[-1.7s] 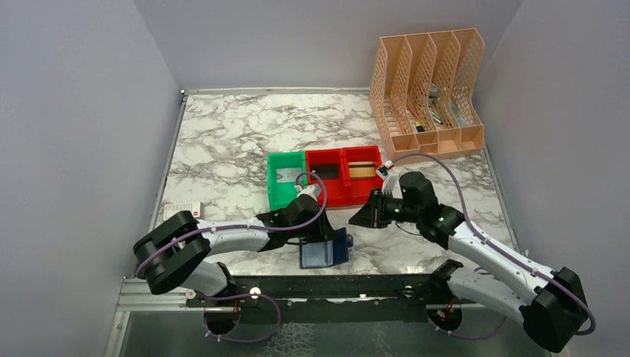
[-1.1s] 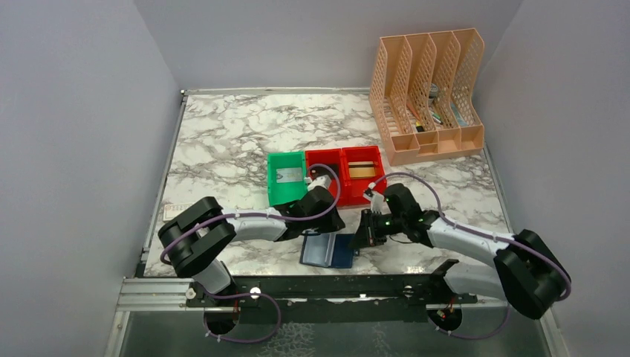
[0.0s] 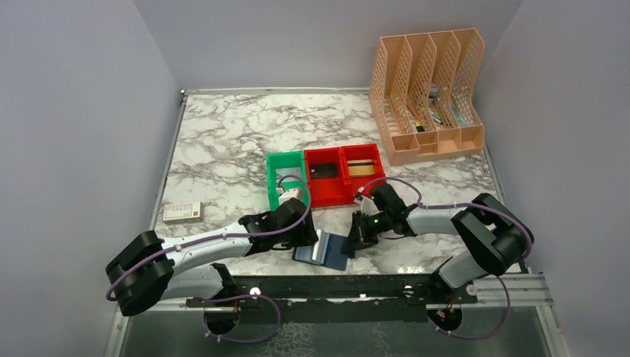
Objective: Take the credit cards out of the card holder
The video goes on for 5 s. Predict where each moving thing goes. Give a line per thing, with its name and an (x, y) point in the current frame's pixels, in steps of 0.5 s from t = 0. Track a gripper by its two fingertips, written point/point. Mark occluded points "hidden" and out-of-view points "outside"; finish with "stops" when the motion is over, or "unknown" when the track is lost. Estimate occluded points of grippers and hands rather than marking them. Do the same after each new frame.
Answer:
robot's left gripper: (303, 239)/(317, 238) (310, 241)/(319, 240) (319, 234)/(330, 234) (316, 240)/(329, 241) (319, 240)/(335, 243) (327, 242)/(347, 246) (327, 240)/(348, 244) (325, 241)/(341, 244) (326, 242)/(340, 243) (326, 243)/(338, 243) (326, 244)/(335, 244)
robot's right gripper: (343, 249)/(344, 249) (343, 249)/(344, 250) (344, 250)/(345, 250) (344, 250)/(345, 250) (344, 250)/(345, 250) (344, 249)/(345, 249) (344, 246)/(345, 246) (350, 230)/(355, 231) (349, 246)/(352, 246) stops

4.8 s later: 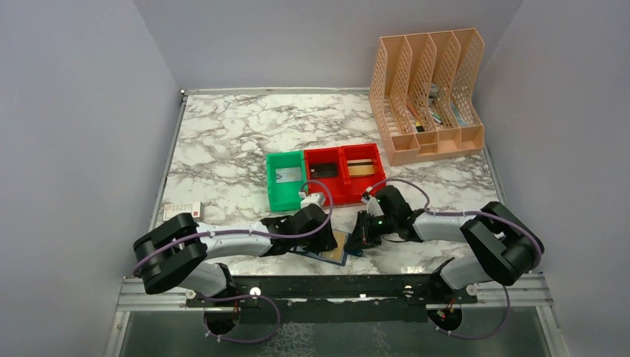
gold credit card: (336, 247) (335, 246) (334, 246) (332, 246) (331, 246) (330, 245) (328, 244) (323, 243) stops
robot's left gripper: (326, 244)/(336, 244) (325, 244)/(332, 243) (325, 243)/(331, 242) (324, 244)/(330, 243) (323, 244)/(324, 244) (324, 244)/(324, 244) (319, 241)/(319, 241) (315, 241)/(315, 241) (314, 240)/(314, 240) (315, 238)/(315, 238) (315, 241)/(319, 240)
robot's right gripper: (345, 248)/(347, 248) (348, 242)/(351, 243) (342, 242)/(344, 242) (341, 249)/(342, 249) (340, 248)/(341, 248) (340, 248)/(341, 248) (339, 246)/(340, 246) (339, 246)/(340, 246) (339, 238)/(340, 238) (334, 232)/(338, 231) (330, 237)/(331, 237)

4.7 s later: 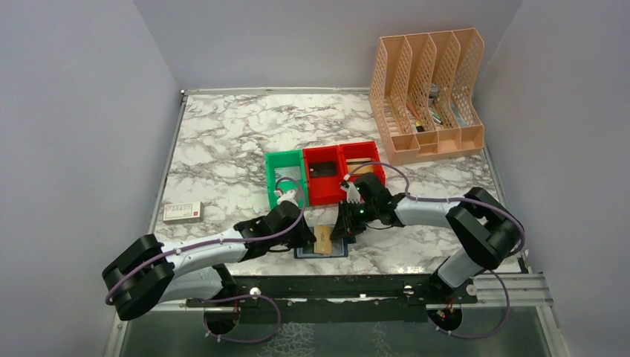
gold credit card: (323, 240) (323, 240) (323, 240) (309, 230) (311, 208) (322, 206) (325, 203) (333, 190) (361, 152) (358, 159) hidden
robot's left gripper: (315, 238)/(316, 238) (316, 241)/(320, 240) (320, 240)/(320, 240) (307, 230)/(307, 230) (309, 210)/(309, 210) (319, 208)/(319, 208) (321, 205)/(321, 205) (313, 208)/(325, 207) (296, 213)/(316, 210) stops
robot's right gripper: (331, 237)/(334, 237) (330, 237)/(331, 237) (331, 237)/(332, 237) (335, 217)/(340, 216) (348, 184)/(362, 183) (331, 204)/(336, 202) (331, 206)/(331, 206) (338, 195)/(338, 194) (364, 154)/(365, 154) stops

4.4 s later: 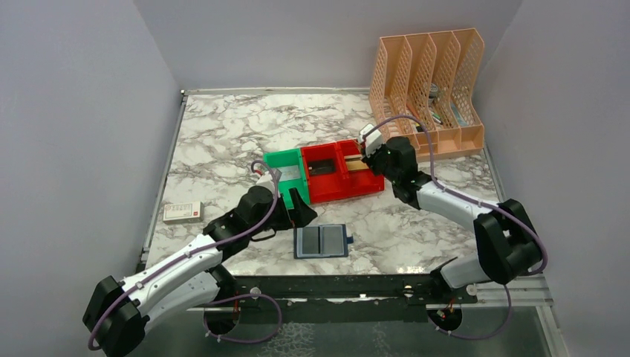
robot's left gripper: (294, 216)/(316, 214) (294, 215)/(316, 213) (294, 214)/(316, 213) (296, 216)/(318, 215) (302, 217)/(323, 217) (301, 222)/(320, 221) (296, 228)/(309, 227) (300, 232)/(310, 232) (303, 236)/(309, 235) stops
robot's right gripper: (366, 154)/(367, 153) (364, 154)/(365, 153) (361, 158)/(362, 157) (360, 167)/(362, 161) (359, 149)/(368, 140) (337, 197)/(345, 196) (327, 234)/(335, 233) (320, 236)/(326, 237) stops

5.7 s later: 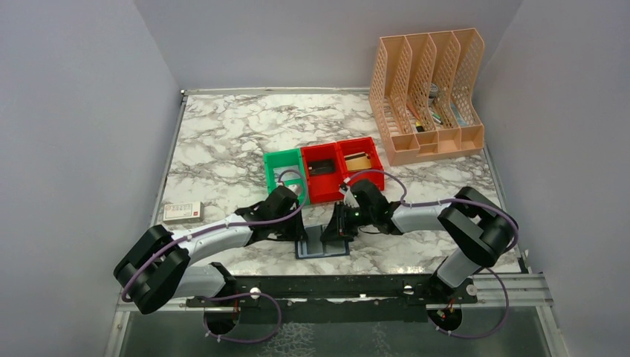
black credit card: (315, 240) (320, 239) (322, 239) (324, 239) (324, 239) (324, 239) (330, 228) (338, 214) (343, 185) (319, 164) hidden
robot's left gripper: (305, 237)/(307, 237) (305, 237)/(307, 237) (305, 237)/(307, 237) (313, 234)/(319, 235) (314, 242)/(314, 242) (315, 243)/(315, 243) (315, 243)/(315, 243) (313, 238)/(314, 238) (302, 228)/(312, 228) (287, 228)/(307, 227) (282, 231)/(305, 229)
robot's right gripper: (321, 238)/(323, 239) (327, 237)/(328, 238) (332, 237)/(333, 237) (332, 238)/(333, 238) (330, 237)/(332, 237) (327, 238)/(329, 239) (328, 236)/(328, 236) (340, 215)/(341, 214) (345, 186)/(346, 186) (327, 168)/(328, 167) (320, 161)/(320, 160)

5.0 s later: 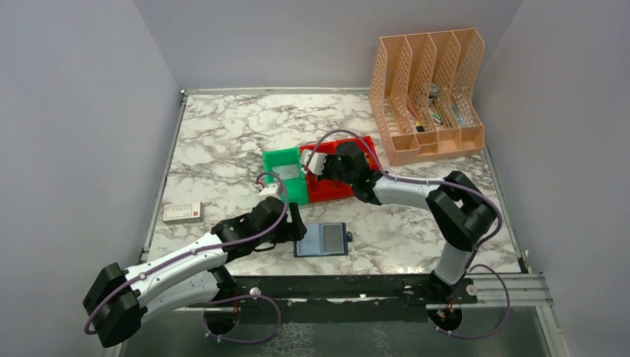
robot's left gripper: (282, 231)/(305, 229) (281, 232)/(305, 230) (281, 232)/(305, 231) (286, 231)/(309, 230) (301, 233)/(320, 233) (300, 228)/(318, 228) (298, 235)/(310, 236) (298, 240)/(304, 240) stops
robot's right gripper: (319, 161)/(320, 159) (319, 165)/(320, 164) (320, 170)/(321, 164) (321, 161)/(328, 151) (332, 212)/(341, 210) (335, 241)/(343, 240) (335, 243)/(342, 242) (336, 242)/(339, 241) (333, 238)/(337, 238) (328, 241)/(335, 240) (321, 239)/(328, 238)

